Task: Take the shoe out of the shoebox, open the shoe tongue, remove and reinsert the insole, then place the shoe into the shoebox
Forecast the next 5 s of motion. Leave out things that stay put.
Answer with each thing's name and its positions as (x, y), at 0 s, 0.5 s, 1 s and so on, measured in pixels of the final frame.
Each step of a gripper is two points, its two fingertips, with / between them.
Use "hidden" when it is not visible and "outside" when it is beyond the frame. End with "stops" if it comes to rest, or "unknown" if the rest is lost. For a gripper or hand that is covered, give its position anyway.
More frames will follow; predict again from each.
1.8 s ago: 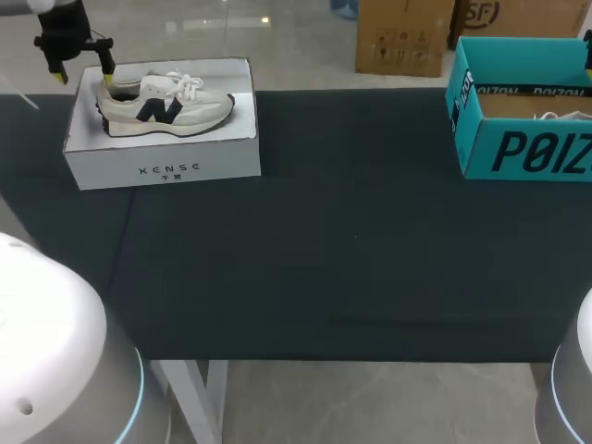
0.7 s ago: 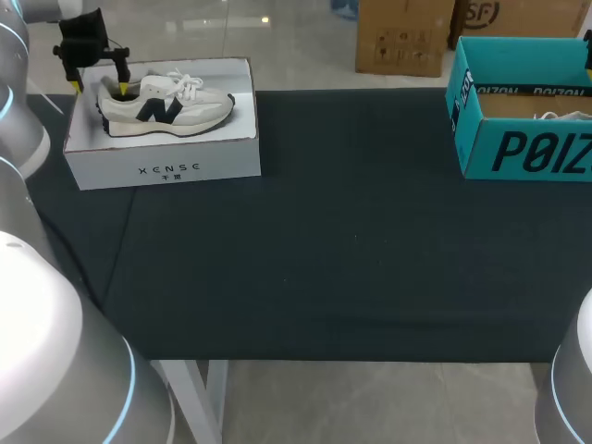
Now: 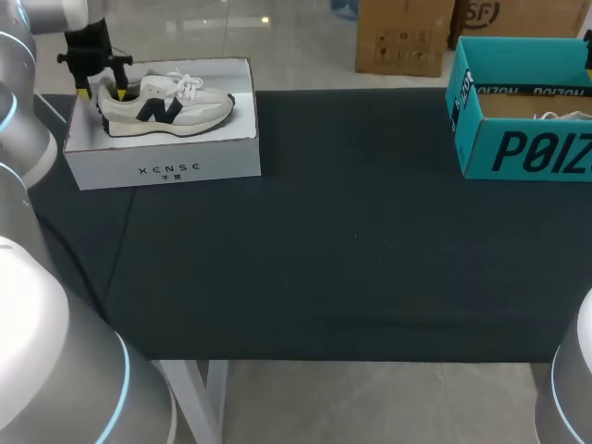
white and black sneaker: (165, 107) (163, 112) (165, 88) (186, 72) (241, 93) (284, 139) (293, 162) (302, 185) (350, 200) (397, 214) (405, 226)
robot's left gripper: (119, 99)/(92, 98) (106, 100)/(102, 99) (100, 81)/(97, 81) (117, 51)/(114, 51) (177, 62)/(173, 61) (214, 103)/(210, 101) (209, 106)/(205, 104) (231, 140)/(227, 138) (266, 162)/(261, 161) (314, 201)/(310, 201) (338, 216)/(334, 216)

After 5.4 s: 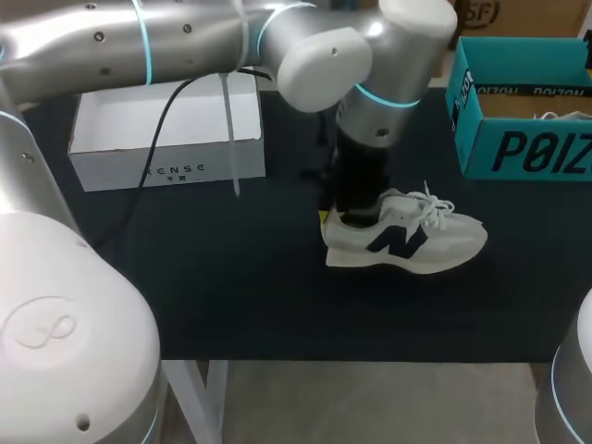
white and black sneaker: (403, 234) (392, 243) (388, 246) stops
robot's left gripper: (328, 218)/(324, 218) (318, 226)/(314, 225) (323, 231)/(312, 231) (336, 214)/(293, 217) (317, 224)/(271, 242) (294, 241)/(247, 263) (286, 240)/(243, 267) (258, 209)/(228, 250) (235, 213)/(218, 262) (238, 211)/(234, 258) (268, 218)/(265, 260)

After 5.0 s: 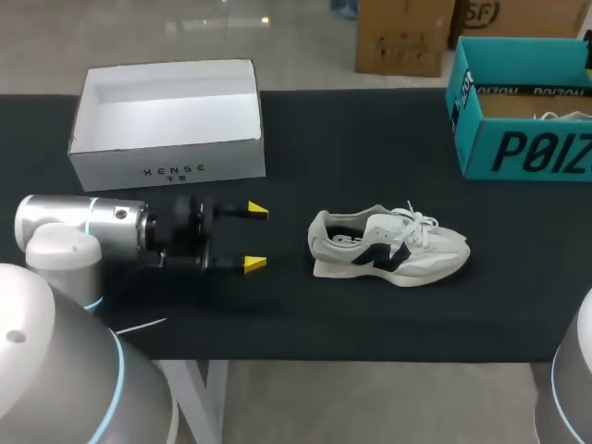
robot's left gripper: (268, 218)/(265, 260) (285, 219)/(282, 258) (299, 221)/(295, 259) (314, 227)/(310, 265) (325, 230)/(321, 267) (328, 235)/(325, 271) stops
robot's right gripper: outside outside outside outside outside outside outside outside (556, 101)/outside (486, 144)/(537, 141) (465, 163)/(516, 158)

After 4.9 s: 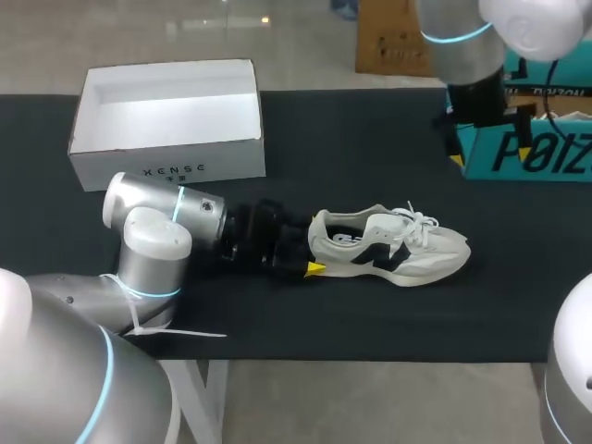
robot's right gripper: (466, 164)/(517, 158) (456, 176)/(508, 170) (415, 215)/(468, 208) (373, 222)/(425, 224) (370, 227)/(420, 230) (352, 227)/(400, 226) (352, 231)/(397, 227) (373, 224)/(393, 222) (399, 210)/(400, 210) (403, 202)/(414, 202) (362, 217)/(408, 218)

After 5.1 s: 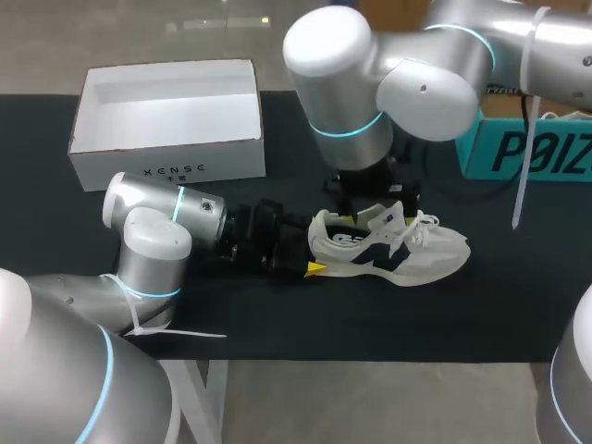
robot's right gripper: (358, 220)/(406, 222) (367, 218)/(414, 224) (366, 230)/(414, 237) (355, 227)/(401, 233) (377, 228)/(397, 231) (404, 222)/(407, 222) (431, 215)/(432, 215) (409, 205)/(430, 210) (376, 214)/(428, 203) (377, 229)/(419, 200) (386, 244)/(408, 203)

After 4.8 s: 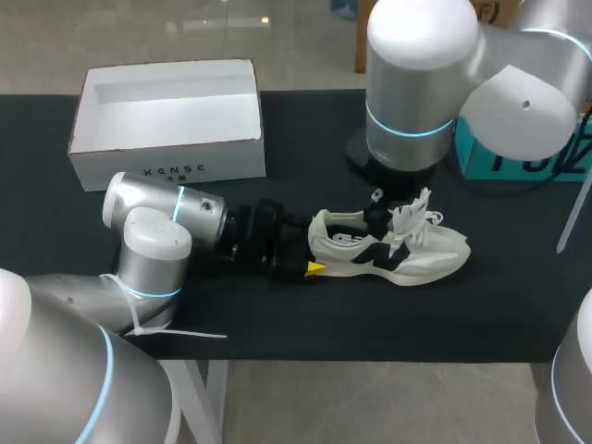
robot's right gripper: (381, 236)/(412, 199) (393, 244)/(409, 200) (379, 252)/(387, 207) (367, 245)/(370, 223) (360, 226)/(360, 226) (378, 222)/(378, 222) (380, 230)/(380, 229) (376, 238)/(377, 229) (375, 246)/(376, 235) (373, 255)/(373, 247) (373, 253)/(373, 252)

